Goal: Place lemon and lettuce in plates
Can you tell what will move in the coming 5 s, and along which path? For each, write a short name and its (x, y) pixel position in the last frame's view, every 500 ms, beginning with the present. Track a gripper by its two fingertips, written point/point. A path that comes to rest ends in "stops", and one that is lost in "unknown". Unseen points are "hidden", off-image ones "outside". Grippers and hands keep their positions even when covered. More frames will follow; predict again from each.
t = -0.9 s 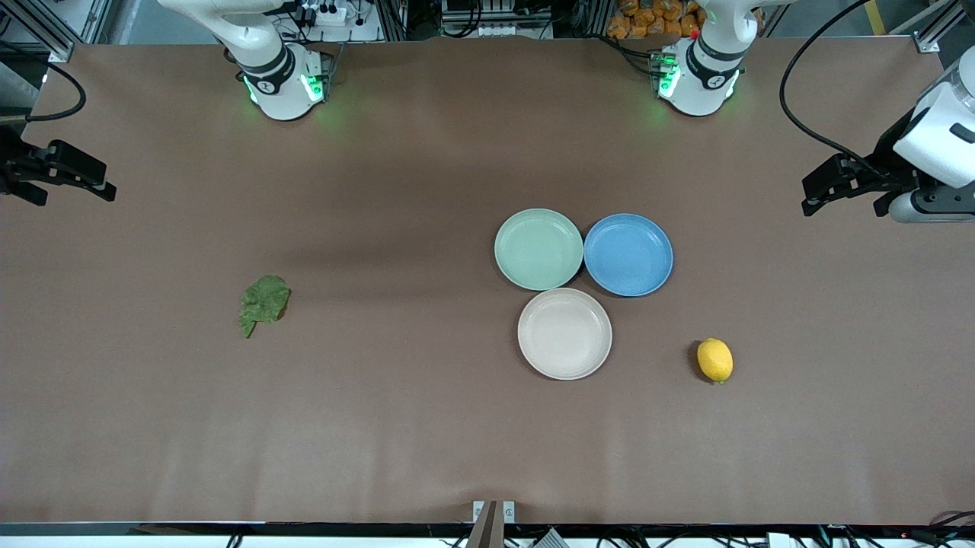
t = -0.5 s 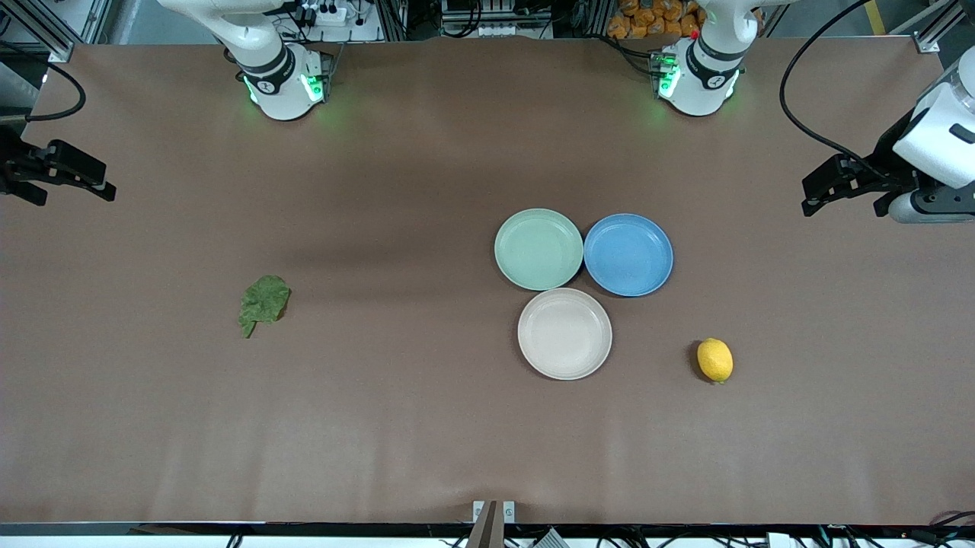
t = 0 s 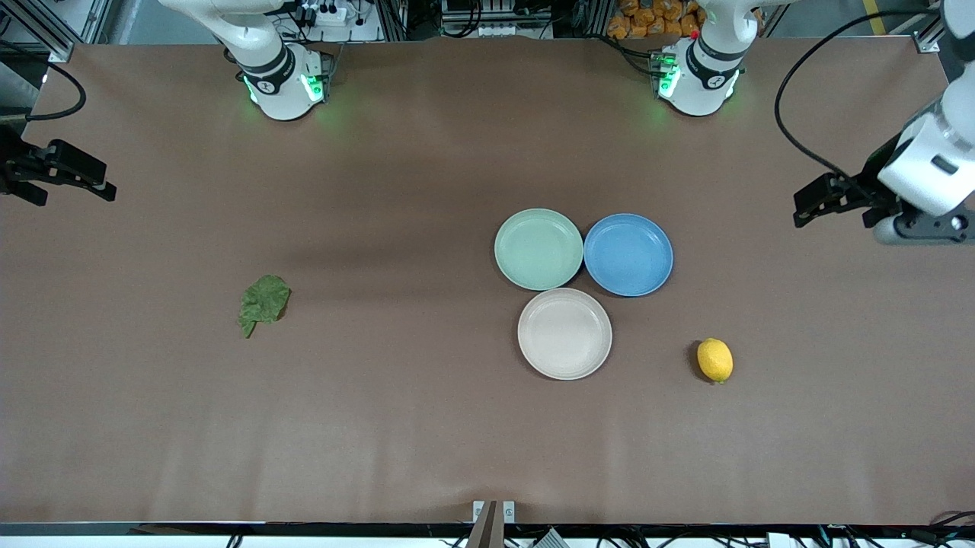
green lettuce leaf: (264, 303) (264, 303) (264, 303) (264, 303) (263, 303) (261, 302) (293, 288) (400, 258) (509, 231) (549, 234) (553, 237)
yellow lemon: (714, 361) (714, 361) (714, 361) (714, 361) (714, 361) (714, 361) (714, 362) (713, 362) (710, 369) (692, 378) (620, 361)
robot's left gripper: (799, 222)/(862, 222) (778, 257)/(835, 257) (750, 293)/(802, 293) (729, 314)/(776, 314) (714, 339)/(757, 337) (709, 355)/(749, 350) (697, 363)/(735, 357) (694, 366)/(725, 361) (692, 373)/(720, 370) (675, 384)/(704, 380) (603, 367)/(630, 359)
robot's right gripper: (48, 199)/(112, 195) (112, 243)/(166, 240) (199, 288)/(241, 286) (235, 301)/(269, 302) (255, 302)/(276, 302) (262, 300)/(262, 300) (280, 285)/(281, 285) (398, 255)/(398, 255) (511, 229)/(511, 229) (540, 222)/(550, 228) (491, 219)/(523, 240)

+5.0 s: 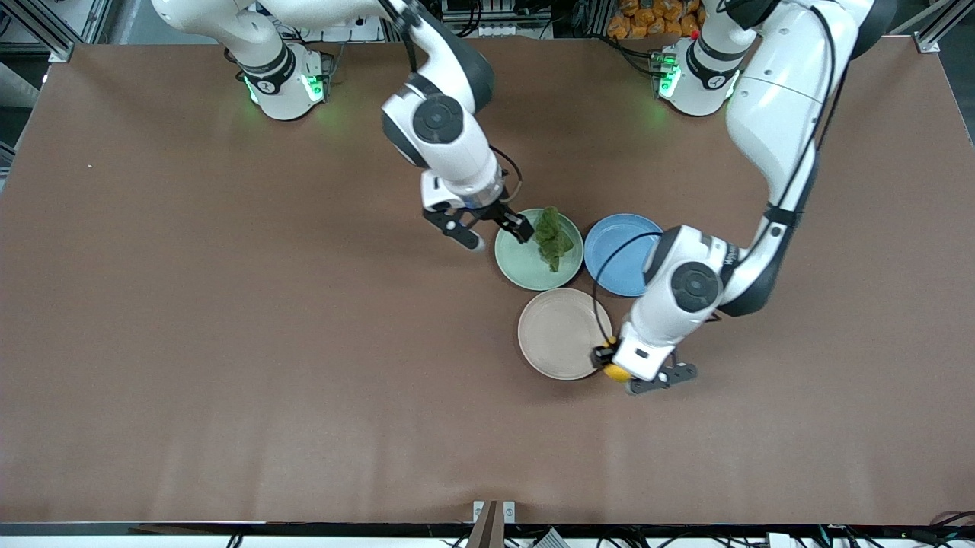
yellow lemon: (619, 361) (571, 341) stops
robot's left gripper: (601, 366)/(628, 359) (554, 345)/(581, 337) (555, 346)/(594, 335) (616, 380)/(654, 362) (674, 383)/(705, 357) (697, 346)/(726, 319) (693, 333)/(722, 306) (725, 335)/(753, 307) (742, 306)/(778, 286) (752, 273)/(792, 259) (763, 276)/(814, 269)
robot's right gripper: (489, 218)/(523, 239) (382, 198)/(426, 217) (277, 184)/(327, 195) (154, 187)/(211, 190) (51, 197)/(112, 197) (63, 206)/(122, 206) (63, 215)/(122, 215) (77, 216)/(140, 215) (64, 218)/(128, 219) (62, 221)/(127, 220) (55, 210)/(122, 210)

